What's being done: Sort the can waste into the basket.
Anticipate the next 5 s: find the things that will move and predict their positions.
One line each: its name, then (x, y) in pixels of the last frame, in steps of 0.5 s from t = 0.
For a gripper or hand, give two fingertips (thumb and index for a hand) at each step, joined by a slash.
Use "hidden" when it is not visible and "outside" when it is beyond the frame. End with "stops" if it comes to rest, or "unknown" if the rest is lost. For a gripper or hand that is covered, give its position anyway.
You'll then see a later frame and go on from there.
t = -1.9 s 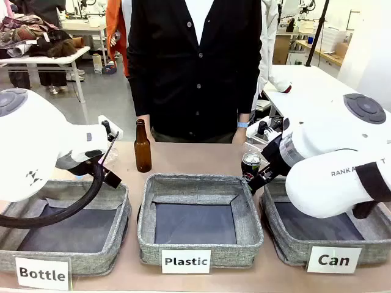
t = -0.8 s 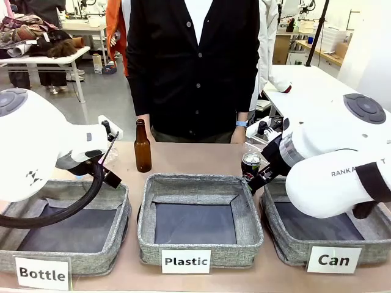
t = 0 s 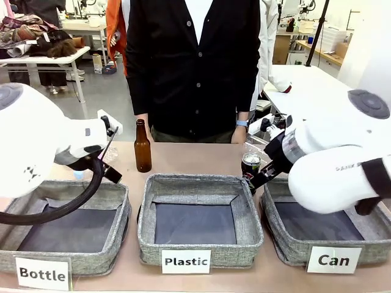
brown glass bottle: hidden hidden (315, 139) (315, 139) (315, 139) (311, 135) (275, 118) (224, 108) (196, 98) (133, 136) (94, 179)
hand on the left: (153, 145)/(148, 154) (154, 145)/(148, 154) (154, 145)/(148, 154) (154, 145)/(148, 154) (154, 145)/(148, 154) (154, 144)/(148, 153) (160, 142)/(154, 150) (183, 116)/(184, 133) (189, 88)/(191, 111) (142, 121)/(126, 132) (109, 154)/(86, 160)
hand on the right: (232, 145)/(236, 154) (233, 145)/(237, 153) (234, 144)/(238, 153) (257, 140)/(263, 143) (294, 134)/(303, 126) (314, 131)/(322, 124) (274, 115)/(281, 121) (219, 102)/(220, 114) (206, 105)/(198, 116) (224, 130)/(222, 138) (237, 143)/(241, 150)
robot's left gripper: (119, 180)/(97, 166) (104, 158)/(83, 148) outside outside outside outside (13, 98)/outside (19, 100)/outside (33, 117)/(7, 130) (56, 122)/(30, 133) outside
robot's right gripper: (273, 170)/(252, 184) (325, 153)/(301, 153) outside/(390, 140) outside outside stops

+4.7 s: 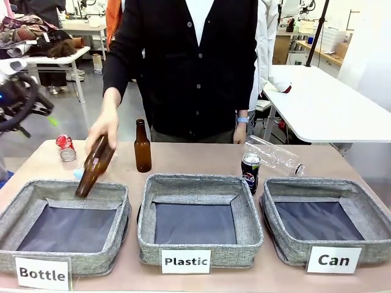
brown glass bottle: (95, 165) (93, 187) (92, 209) (90, 222) stops
hand on the left: (114, 148)/(88, 153) (105, 159)/(85, 165) (97, 169)/(82, 177) (103, 155)/(93, 158) (130, 137)/(122, 140) (154, 143)/(148, 153) (144, 144)/(138, 153) (142, 147)/(137, 155) (143, 147)/(138, 155) (149, 146)/(143, 154) (160, 144)/(154, 153)
hand on the right: (234, 143)/(238, 151) (238, 143)/(242, 150) (242, 142)/(246, 149) (249, 143)/(253, 151) (244, 145)/(249, 153) (229, 145)/(233, 153) (224, 145)/(229, 153) (225, 146)/(230, 154) (235, 141)/(240, 144) (249, 143)/(263, 143) (264, 144)/(289, 150)
robot's left gripper: (54, 124)/(28, 136) outside outside outside outside (54, 130)/(29, 140) (67, 133)/(41, 140) (75, 140)/(50, 146) (77, 148)/(52, 153) (69, 153)/(61, 155) (66, 153)/(60, 154)

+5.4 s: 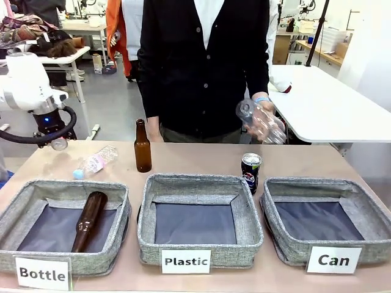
crushed red can: (58, 138) (26, 120) (1, 129) (10, 140) (60, 147) (110, 153) (177, 155) (243, 156) (296, 153) (338, 176) (346, 186)
large clear plastic bottle: (261, 123) (220, 126) (211, 177) (201, 216) (201, 223) (200, 230) stops
hand on the left: (163, 143)/(158, 153) (165, 141)/(160, 148) (161, 140)/(156, 146) (160, 140)/(155, 146) (159, 141)/(153, 149) (157, 143)/(152, 152) (151, 144)/(145, 152) (145, 145)/(139, 153) (99, 140)/(93, 139) (108, 155)/(85, 151) outside
hand on the right: (269, 110)/(263, 136) (231, 116)/(224, 140) (218, 153)/(213, 178) (220, 159)/(206, 181) (226, 152)/(222, 167) (232, 145)/(237, 153) outside outside outside (229, 146)/(234, 154) (231, 146)/(235, 154)
robot's left gripper: (60, 148)/(60, 148) (41, 127)/(41, 127) outside outside (67, 169)/(67, 169) (132, 167)/(132, 167) (251, 169)/(251, 169) (263, 171)/(263, 171) (296, 160)/(296, 160) (342, 188)/(342, 188) (345, 204)/(346, 179)

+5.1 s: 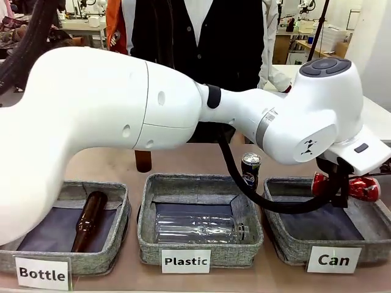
crushed red can: (346, 187) (329, 217) (319, 209) (323, 212) stops
small plastic bottle with blue cap: hidden hidden (198, 134) (213, 186) (203, 202) (190, 205) stops
hand on the left: outside outside (201, 134)/(191, 144) (212, 185)/(202, 190) (215, 189)/(201, 198) (211, 155)/(202, 162) (176, 137)/(172, 142) (145, 145)/(140, 153) (143, 147)/(138, 155) (144, 147)/(139, 155) (148, 144)/(144, 152)
hand on the right: (231, 146)/(236, 154) (230, 146)/(235, 154) (233, 146)/(238, 154) (236, 146)/(241, 154) (237, 145)/(242, 153) (232, 146)/(236, 154) (225, 146)/(230, 154) stops
robot's left gripper: (346, 204)/(347, 182) (348, 204)/(349, 176) (357, 194)/(356, 162) (341, 172)/(341, 141) (338, 176)/(338, 145) (348, 184)/(346, 152) (316, 155)/(314, 124) (205, 125)/(195, 99) (87, 136)/(71, 125) (46, 130)/(36, 142) (48, 133)/(37, 143)
robot's right gripper: outside outside outside outside outside outside outside outside (377, 161)/outside (353, 169)/(363, 140) (353, 168)/(364, 139)

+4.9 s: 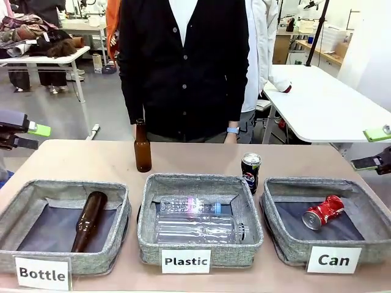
brown glass bottle: (142, 148) (142, 148) (143, 148) (130, 156) (109, 168) (88, 179) (69, 204) (59, 220) stops
hand on the left: (144, 147)/(139, 155) (168, 132)/(166, 139) (158, 146)/(146, 152) (137, 157)/(128, 164) (109, 166)/(111, 177) (80, 176)/(95, 190) (71, 200)/(64, 206) (86, 197)/(65, 201) (132, 151)/(123, 159) (158, 133)/(154, 139) (149, 142)/(143, 150)
hand on the right: (224, 147)/(229, 155) (224, 147)/(229, 155) (230, 147)/(235, 155) (233, 147)/(238, 155) (235, 147)/(239, 155) (236, 148)/(240, 156) (234, 147)/(238, 155) (231, 147)/(235, 155) (224, 147)/(229, 155) (219, 146)/(224, 154) (218, 145)/(223, 153)
robot's left gripper: (49, 133)/(38, 144) (45, 133)/(34, 144) (45, 134)/(34, 144) (45, 134)/(34, 144) (45, 134)/(34, 144) (33, 132)/(23, 143) outside outside outside outside/(6, 188) (35, 185)/(41, 191)
robot's right gripper: (353, 168)/(364, 139) (353, 168)/(364, 139) (353, 168)/(363, 140) (306, 157)/(307, 162) (290, 153)/(286, 165) (291, 153)/(288, 166) (274, 151)/(274, 166) (269, 152)/(272, 168) (263, 154)/(268, 170) (259, 155)/(264, 171) (256, 158)/(264, 174)

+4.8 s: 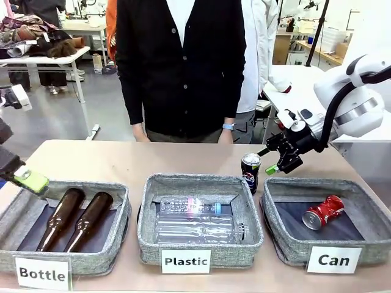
black Pepsi can: (250, 174) (250, 174) (250, 174) (249, 174) (247, 173) (245, 172) (245, 170) (262, 147) (309, 146) (345, 163) (343, 165)
hand on the left: (150, 142)/(144, 150) (147, 143)/(142, 151) (144, 144)/(139, 152) (143, 145)/(138, 153) (146, 145)/(141, 153) (153, 144)/(148, 152) (164, 143)/(158, 151) (174, 143)/(168, 151) (178, 143)/(172, 151) (176, 143)/(170, 151) (174, 143)/(168, 151)
hand on the right: (218, 145)/(223, 153) (218, 146)/(223, 154) (219, 146)/(224, 154) (220, 147)/(225, 155) (222, 146)/(227, 154) (227, 145)/(232, 153) (234, 145)/(239, 153) (243, 145)/(247, 154) (248, 145)/(252, 154) (246, 146)/(250, 154) (242, 146)/(246, 154)
robot's left gripper: (41, 186)/(45, 191) (29, 183)/(37, 190) (34, 179)/(36, 191) stops
robot's right gripper: (259, 157)/(266, 174) (251, 160)/(260, 176) (247, 166)/(259, 181) (241, 168)/(253, 183) (241, 173)/(249, 181) (241, 176)/(248, 182) (242, 176)/(248, 182) (258, 148)/(262, 153) (313, 149)/(319, 156) (351, 165)/(357, 172) (345, 158)/(359, 175)

